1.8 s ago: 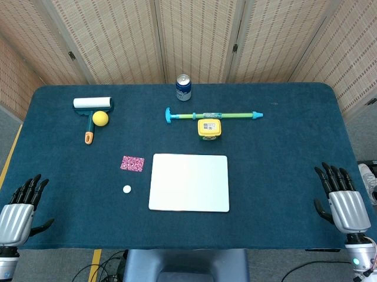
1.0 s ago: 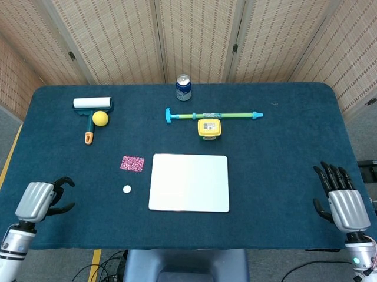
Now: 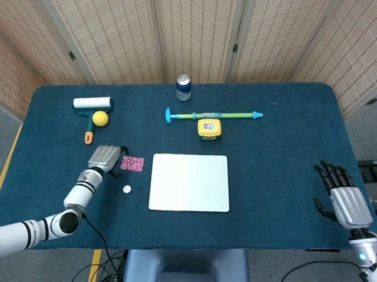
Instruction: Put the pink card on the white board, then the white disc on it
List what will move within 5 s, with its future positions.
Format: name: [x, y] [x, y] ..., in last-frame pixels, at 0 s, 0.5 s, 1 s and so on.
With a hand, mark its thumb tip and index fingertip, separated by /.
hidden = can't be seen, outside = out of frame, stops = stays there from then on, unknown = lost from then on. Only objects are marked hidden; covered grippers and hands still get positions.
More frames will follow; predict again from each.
pink patterned card: [133, 164] [133, 164] [133, 164] [133, 164] [133, 164] [133, 164] [135, 164] [148, 168] [170, 177] [182, 182] [182, 181]
left robot hand: [122, 175]/[128, 154] [127, 174]/[133, 153] [128, 174]/[133, 156] [128, 173]/[132, 156] [128, 173]/[131, 156] [128, 173]/[131, 156] [130, 172]/[133, 157] [142, 176]/[145, 159] [164, 185]/[168, 168] [175, 189]/[180, 169] [148, 195]/[153, 174]
right robot hand: [316, 199]/[315, 166] [317, 199]/[317, 166] [318, 200]/[317, 167] [318, 200]/[316, 167] [318, 200]/[317, 167] [317, 200]/[317, 167] [316, 201]/[315, 168] [320, 202]/[320, 169] [343, 202]/[348, 168] [364, 202]/[373, 169] [354, 203]/[362, 168]

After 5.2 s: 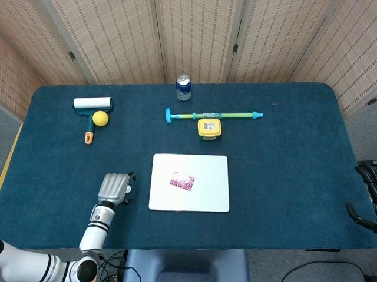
small white disc: [127, 189] [127, 189] [127, 189] [127, 189] [127, 189] [127, 189] [130, 188] [147, 183] [172, 181] [184, 180] [183, 179]
left robot hand: [131, 200]/[135, 180] [128, 199]/[131, 182] [128, 196]/[130, 181] [128, 196]/[131, 183] [128, 195]/[130, 184] [129, 194]/[130, 184] [132, 194]/[133, 184] [148, 188]/[150, 178] [174, 187]/[176, 177] [185, 186]/[188, 177] [184, 185]/[187, 175]
right robot hand: [348, 204]/[356, 168] [342, 204]/[348, 169] [341, 203]/[347, 168] [340, 203]/[346, 168] [339, 204]/[345, 168] [339, 204]/[345, 168] [339, 204]/[345, 168] [351, 200]/[362, 165] outside outside outside

